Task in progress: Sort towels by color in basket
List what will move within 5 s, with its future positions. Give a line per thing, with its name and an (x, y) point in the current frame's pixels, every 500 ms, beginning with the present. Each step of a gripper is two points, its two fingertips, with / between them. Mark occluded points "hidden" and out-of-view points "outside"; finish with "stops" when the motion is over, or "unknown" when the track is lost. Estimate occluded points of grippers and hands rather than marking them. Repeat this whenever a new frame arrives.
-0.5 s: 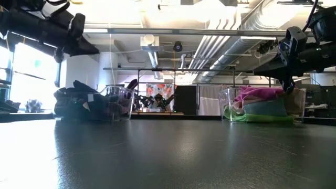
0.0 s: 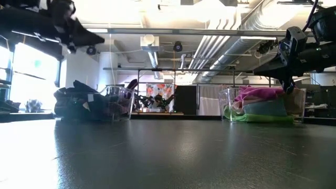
robot's left gripper: (105, 41)/(105, 41) (97, 19)/(97, 19) (97, 28)/(97, 28) (96, 53)/(96, 53) (94, 58)/(94, 58) (83, 58)/(83, 58) (84, 39)/(84, 39) (75, 34)/(75, 33) (87, 46)/(87, 46) stops
robot's right gripper: (254, 73)/(254, 73) (254, 73)/(254, 73) (254, 73)/(254, 73) (254, 73)/(254, 73) (254, 73)/(254, 73) (254, 73)/(254, 73) (254, 73)/(254, 73) (254, 73)/(254, 73) (254, 73)/(254, 73) (264, 46)/(264, 46) (273, 42)/(273, 42)

